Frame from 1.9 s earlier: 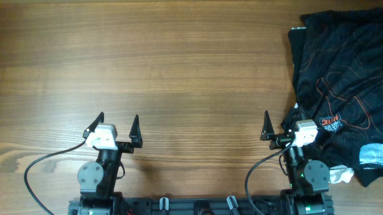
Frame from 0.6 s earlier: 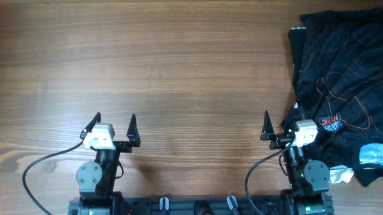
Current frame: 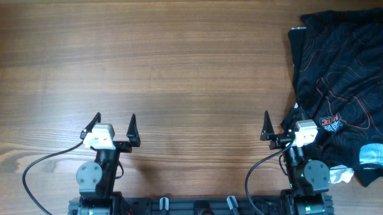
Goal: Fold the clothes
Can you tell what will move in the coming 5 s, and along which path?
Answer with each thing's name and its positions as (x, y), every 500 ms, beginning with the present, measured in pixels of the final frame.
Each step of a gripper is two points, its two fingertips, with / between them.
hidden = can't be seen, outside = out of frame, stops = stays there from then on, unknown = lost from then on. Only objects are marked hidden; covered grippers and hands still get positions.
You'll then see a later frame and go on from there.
black patterned jersey: (342, 90) (342, 90) (342, 90) (342, 90) (332, 88) (314, 87) (276, 97) (276, 98) (216, 92) (152, 89) (136, 91)
robot's left gripper: (100, 113)/(132, 114) (100, 113)/(132, 114) (101, 109)/(132, 105) (104, 111)/(134, 107) (104, 111)/(134, 107) (104, 110)/(134, 106) (112, 96)/(141, 94) (164, 118)/(187, 122) (155, 95)/(155, 95) (94, 101)/(119, 87) (129, 137)/(152, 123)
robot's right gripper: (266, 112)/(299, 108) (263, 115)/(295, 111) (264, 103)/(296, 101) (279, 120)/(305, 128) (287, 136)/(288, 136) (216, 104)/(218, 103) (174, 112)/(197, 101) (242, 95)/(271, 98) (245, 98)/(274, 100) stops

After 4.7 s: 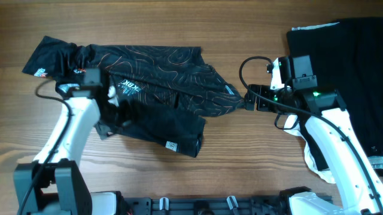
black patterned jersey: (136, 91) (135, 91) (133, 92) (129, 92) (129, 93) (134, 92) (156, 90) (163, 93) (163, 93) (164, 81) (172, 76)
robot's left gripper: (117, 130)/(142, 117) (132, 136)/(154, 122) (126, 142)/(126, 142) (107, 139)/(107, 139) (111, 143)/(111, 143) (111, 142)/(111, 142) (112, 130)/(112, 130) (121, 135)/(124, 133) (119, 136)/(126, 131) (105, 106)/(105, 106) (44, 51)/(44, 51)
robot's right gripper: (246, 98)/(275, 101) (246, 98)/(275, 101) (243, 100)/(272, 104) (225, 109)/(249, 116) (230, 104)/(247, 113) (244, 102)/(244, 102) (286, 99)/(287, 100) (285, 104)/(286, 105) (285, 104)/(286, 105) (285, 100)/(286, 100) (335, 49)/(335, 50)

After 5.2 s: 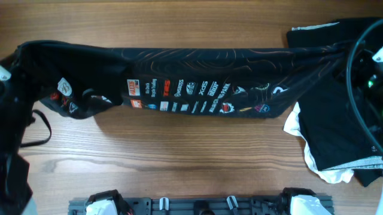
black patterned jersey: (177, 78) (184, 53) (181, 20) (191, 51) (190, 77) (189, 76) (186, 70) stops
robot's left gripper: (32, 44)/(32, 44) outside outside (115, 85)/(115, 85) (116, 138)/(116, 138) (102, 133)/(102, 133) (102, 87)/(102, 87) (102, 117)/(117, 105) (121, 124)/(141, 114) (142, 120)/(149, 119) (125, 60)/(142, 57)
robot's right gripper: (348, 45)/(349, 45) outside outside (300, 78)/(300, 78) (286, 134)/(286, 134) (297, 126)/(298, 126) (278, 79)/(278, 79) (272, 93)/(281, 98) (274, 102)/(277, 104) stops

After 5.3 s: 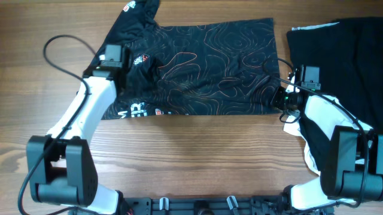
black patterned jersey: (187, 69) (186, 74) (184, 85) (183, 94) (184, 97) (184, 99) stops
robot's left gripper: (103, 97)/(132, 92) (85, 120)/(102, 107) (95, 124)/(95, 124) (86, 147)/(86, 147) (71, 106)/(89, 86) (98, 56)/(123, 47) (107, 41)/(129, 36) (126, 49)/(126, 49) (128, 65)/(128, 65) stops
robot's right gripper: (273, 102)/(278, 105) (273, 105)/(277, 107) (274, 114)/(276, 115) (281, 139)/(282, 139) (281, 100)/(290, 106) (267, 91)/(278, 96) (256, 93)/(268, 96) (257, 88)/(269, 91) (259, 62)/(271, 65) (269, 43)/(281, 49) (272, 53)/(273, 53)

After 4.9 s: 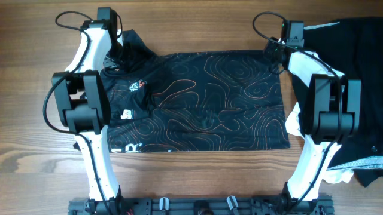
black patterned jersey: (186, 100) (186, 111) (188, 120) (189, 124) stops
robot's left gripper: (128, 65)/(128, 65) (105, 68)/(105, 68) (106, 109)/(106, 109) (110, 139)/(110, 139) (103, 123)/(110, 120) (131, 111)/(151, 103) (134, 109)/(139, 107) (150, 120)/(151, 119) (125, 117)/(146, 111) (118, 116)/(138, 108) (118, 116)/(138, 108)
robot's right gripper: (272, 51)/(272, 51) (287, 60)/(287, 61) (287, 104)/(287, 104) (284, 131)/(284, 131) (279, 128)/(289, 131) (282, 124)/(293, 128) (282, 124)/(293, 128) (282, 124)/(293, 128) (283, 123)/(297, 129) (267, 129)/(280, 136) (269, 126)/(281, 132)

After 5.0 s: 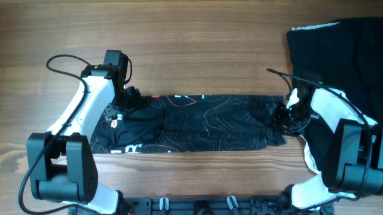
black patterned jersey: (188, 124) (189, 124) (186, 124) (172, 124) (164, 124) (163, 124) (163, 124) (163, 124) (161, 124) (158, 125) (155, 125)
robot's left gripper: (118, 116)/(138, 108) (118, 116)/(138, 109) (118, 117)/(138, 109) (118, 117)/(138, 110) (118, 117)/(138, 110) (118, 118)/(138, 110) (117, 119)/(138, 111) (117, 119)/(138, 111) (117, 119)/(138, 111) (81, 127)/(106, 111) (75, 132)/(97, 115)
robot's right gripper: (269, 126)/(281, 132) (274, 117)/(289, 124) (273, 128)/(274, 128) (234, 118)/(234, 118) (198, 117)/(199, 117) (194, 125)/(203, 125) (207, 131)/(216, 131) (204, 134)/(205, 134) (175, 150)/(184, 146) (215, 123)/(228, 123) (215, 123)/(229, 124)

